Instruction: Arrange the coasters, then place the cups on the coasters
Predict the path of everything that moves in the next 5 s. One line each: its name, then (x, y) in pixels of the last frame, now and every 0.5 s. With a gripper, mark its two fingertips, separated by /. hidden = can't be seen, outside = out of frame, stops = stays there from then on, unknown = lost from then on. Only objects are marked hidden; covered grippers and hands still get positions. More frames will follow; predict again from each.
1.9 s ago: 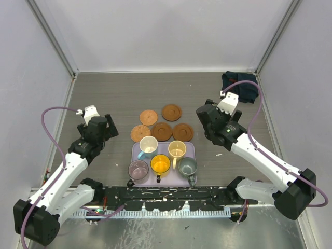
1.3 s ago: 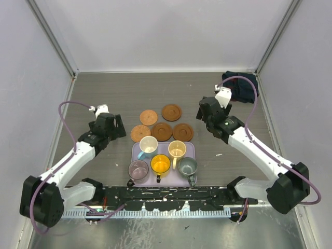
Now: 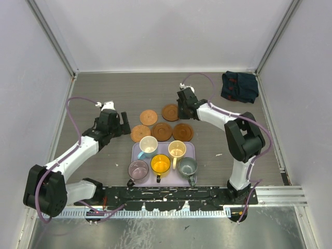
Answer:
dark brown wooden coaster: (183, 132) (187, 129) (191, 125) (196, 121) (203, 116) (203, 116) (203, 116) hidden hidden (203, 116) (203, 116)
dark brown wooden coaster: (162, 132) (162, 132) (162, 132) (162, 132) (162, 132) (162, 132) (162, 132) (162, 132) (160, 131) (151, 128) (146, 119)
light tan woven coaster: (141, 133) (141, 133) (141, 133) (141, 133) (141, 133) (141, 133) (140, 133) (138, 130) (134, 127) (128, 126) (126, 123)
light tan woven coaster: (148, 117) (148, 117) (148, 117) (148, 117) (148, 117) (148, 117) (149, 117) (149, 116) (149, 115) (147, 112) (146, 103)
robot's left gripper: (111, 131)/(128, 127) (111, 131)/(128, 127) (114, 130)/(131, 126) (116, 129)/(132, 127) (118, 127)/(135, 125) (122, 128)/(138, 126) (123, 133)/(140, 133) (118, 132)/(135, 130) (113, 131)/(130, 128) (108, 131)/(124, 126) (108, 130)/(124, 124)
robot's right gripper: (179, 117)/(181, 117) (186, 132)/(188, 132) (185, 128)/(188, 128) (199, 116)/(202, 117) (206, 110)/(209, 111) (200, 102)/(205, 103) (175, 111)/(178, 111) (163, 124)/(166, 123) (160, 132)/(162, 131) (145, 128)/(148, 127) (142, 116)/(145, 116)

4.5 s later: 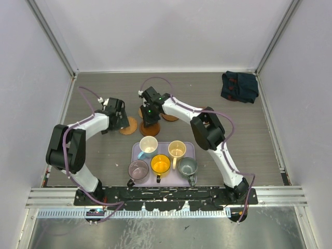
dark brown wooden coaster: (150, 128) (146, 118) (148, 111) stops
light tan woven coaster: (128, 126) (126, 123) (124, 116) (122, 113) stops
light tan woven coaster: (147, 112) (146, 103) (146, 96) (146, 96) (146, 96) (146, 96) (146, 96) (147, 95) (165, 94) (195, 95) (209, 104)
robot's left gripper: (108, 131)/(124, 126) (108, 129)/(124, 124) (106, 123)/(121, 116) (107, 119)/(121, 113) (109, 110)/(123, 103) (110, 117)/(125, 110) (110, 116)/(125, 109) (109, 116)/(124, 110) (111, 117)/(125, 110) (113, 117)/(127, 110) (116, 116)/(130, 109)
robot's right gripper: (145, 127)/(147, 127) (142, 115)/(145, 115) (144, 110)/(147, 110) (143, 109)/(147, 109) (145, 94)/(150, 93) (146, 95)/(151, 94) (144, 98)/(149, 97) (146, 97)/(150, 96) (167, 91)/(172, 91) (200, 96)/(205, 96) (213, 105)/(218, 106)

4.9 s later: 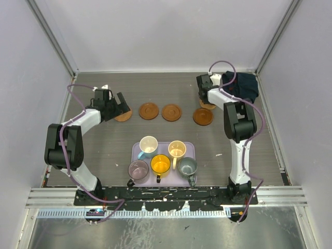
dark brown wooden coaster: (203, 117) (202, 118) (200, 118) (200, 118) (200, 118) (200, 115) (200, 112) (198, 112) (196, 112) (195, 113) (192, 115)
light tan woven coaster: (208, 102) (214, 112) (219, 122) (219, 122) (219, 122) (219, 118) (219, 114) (217, 112) stops
robot's right gripper: (211, 103)/(216, 104) (224, 113)/(229, 115) (217, 120)/(223, 120) (207, 119)/(224, 121) (202, 119)/(218, 122) (204, 116)/(220, 120) (202, 110)/(217, 114) (196, 110)/(211, 112) (194, 110)/(210, 112) (193, 110)/(209, 113) (193, 115)/(210, 116)

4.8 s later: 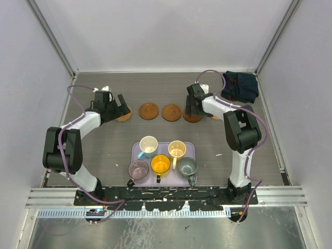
robot's right gripper: (192, 115)/(208, 116) (196, 109)/(208, 110) (196, 112)/(196, 112) (193, 115)/(193, 115) (194, 111)/(194, 111) (196, 109)/(196, 109) (194, 109)/(194, 109) (178, 112)/(178, 112) (171, 122)/(171, 122) (169, 126)/(169, 126) (168, 123)/(168, 123)

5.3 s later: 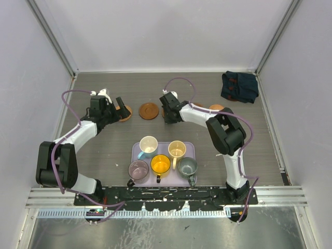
robot's left gripper: (116, 118)/(130, 113) (116, 118)/(130, 113) (116, 118)/(130, 113) (116, 118)/(130, 113) (113, 118)/(128, 112) (114, 117)/(129, 112) (118, 112)/(132, 108) (121, 111)/(135, 107) (121, 110)/(135, 106) (114, 95)/(129, 90) (110, 107)/(124, 102)
robot's right gripper: (169, 122)/(169, 122) (170, 120)/(170, 120) (170, 120)/(170, 120) (172, 119)/(172, 119) (186, 110)/(186, 110) (201, 105)/(219, 108) (207, 101)/(227, 105) (207, 101)/(227, 105) (207, 101)/(227, 106) (208, 102)/(228, 108) (215, 109)/(234, 115)

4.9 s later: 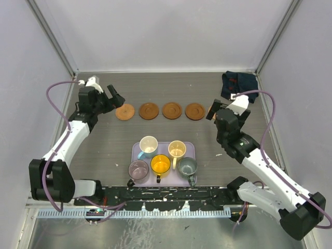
cream yellow mug: (177, 151) (177, 151) (177, 151) (177, 151) (177, 151) (177, 151) hidden hidden hidden (186, 131) (213, 108)
robot's left gripper: (109, 105)/(124, 99) (107, 115)/(123, 113) (111, 126)/(129, 125) stops
robot's right gripper: (215, 108)/(234, 114) (206, 125)/(221, 128) (193, 147)/(206, 146) (191, 159)/(204, 157) (175, 157)/(191, 153) (172, 159)/(187, 154) (173, 158)/(184, 154) (178, 158)/(182, 157) (180, 156)/(183, 155) (189, 140)/(192, 139) (213, 116)/(216, 116)

